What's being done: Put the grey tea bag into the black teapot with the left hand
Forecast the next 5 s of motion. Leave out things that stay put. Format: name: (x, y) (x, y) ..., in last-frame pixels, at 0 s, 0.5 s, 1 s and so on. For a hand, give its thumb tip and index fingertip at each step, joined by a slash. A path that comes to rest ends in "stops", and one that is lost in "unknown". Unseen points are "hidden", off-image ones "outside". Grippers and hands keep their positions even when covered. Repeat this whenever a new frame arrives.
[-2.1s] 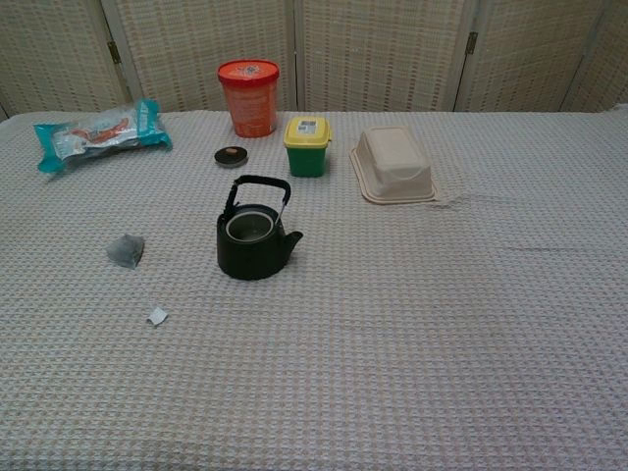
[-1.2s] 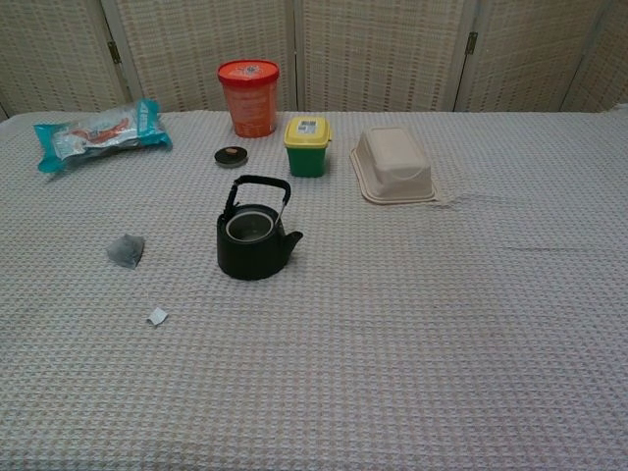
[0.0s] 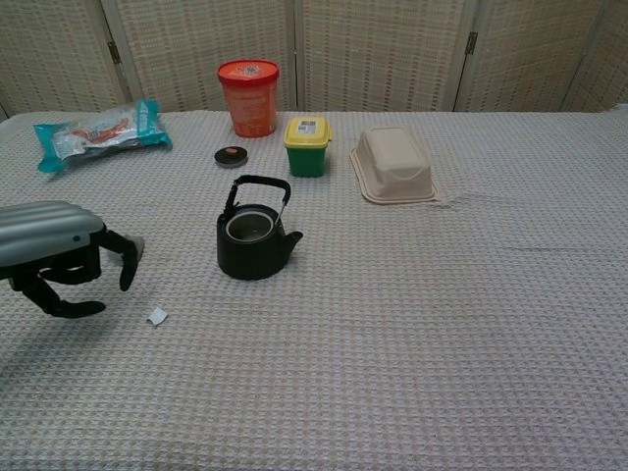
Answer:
grey tea bag: (127, 251) (127, 251) hidden hidden hidden hidden (126, 251) (131, 249) (164, 230) (195, 198) (238, 238)
left robot hand: (103, 306)/(125, 288) (128, 315)/(149, 298) (139, 320)/(162, 301) (143, 324)/(167, 303) (145, 328)/(164, 310) (149, 326)/(152, 315) (142, 318)/(141, 310) (127, 259)/(126, 253) (134, 123)/(131, 114) (178, 84)/(175, 75) (213, 97)/(210, 89)

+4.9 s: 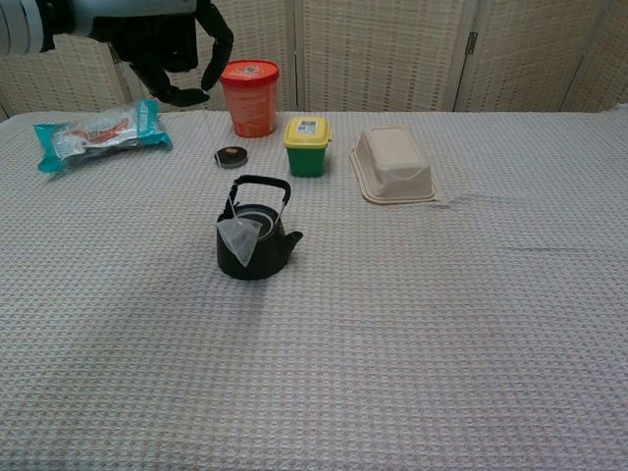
grey tea bag: (240, 238) (230, 235) (229, 237) (252, 218) (249, 221) stops
left robot hand: (208, 97)/(205, 88) (232, 98)/(230, 90) (252, 100)/(250, 92) (272, 100)/(271, 92) (229, 127)/(227, 120) (179, 135)/(193, 128) (157, 171)/(208, 102) (122, 257)/(241, 202) (182, 254)/(267, 213) (200, 247)/(271, 217) (183, 250)/(252, 219)

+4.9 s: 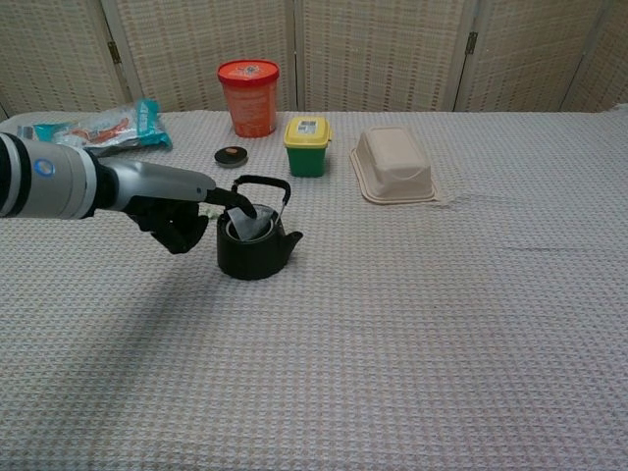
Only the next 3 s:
left robot hand: (185, 247)/(254, 216) (175, 261)/(242, 230) (182, 264)/(251, 232) (104, 143)/(208, 91) outside outside outside

